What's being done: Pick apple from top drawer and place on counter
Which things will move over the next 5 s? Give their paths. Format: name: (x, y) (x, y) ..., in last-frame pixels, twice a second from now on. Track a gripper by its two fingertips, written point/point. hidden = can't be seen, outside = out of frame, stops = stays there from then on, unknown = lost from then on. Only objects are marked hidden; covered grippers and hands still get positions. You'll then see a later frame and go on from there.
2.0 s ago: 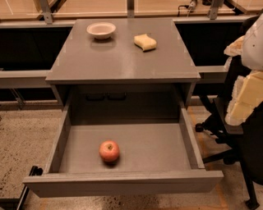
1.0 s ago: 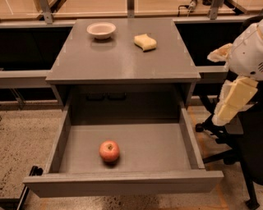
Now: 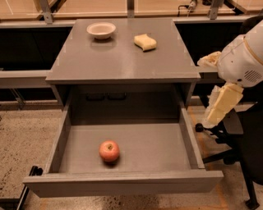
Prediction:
robot gripper: (198, 63)/(207, 125) (181, 74)/(186, 134) (167, 86)/(165, 142) (163, 91)/(162, 147) (152, 98)/(150, 151) (137, 105)/(135, 154) (124, 111)/(121, 157) (124, 112)/(120, 159) (120, 115)/(115, 161) (115, 120)/(109, 165) (110, 126)/(104, 169)

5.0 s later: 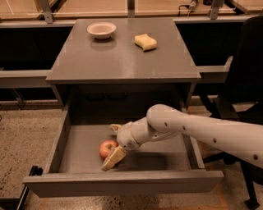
red apple: (109, 151) (107, 149) (107, 144) (110, 133) (119, 114) (125, 99) (131, 84) (132, 76) (133, 69) (138, 55) (141, 53)
robot gripper: (110, 126)/(104, 169) (105, 134)/(100, 166) (103, 132)/(99, 159) (105, 123)/(102, 145) (112, 103)/(111, 126) (118, 88)/(117, 111) (123, 73)/(123, 97) (125, 65)/(123, 89) (127, 58)/(123, 81) (133, 45)/(129, 67) (137, 43)/(132, 64)

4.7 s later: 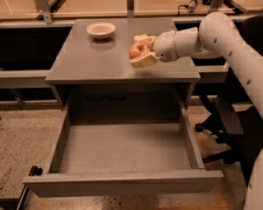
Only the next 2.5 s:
red apple: (141, 52) (141, 54) (143, 55) (146, 56) (147, 58) (149, 60)
robot gripper: (136, 41)/(131, 63) (137, 43)/(132, 64) (140, 45)/(134, 64) (142, 46)/(136, 64) (144, 49)/(137, 66) (153, 48)/(135, 75)

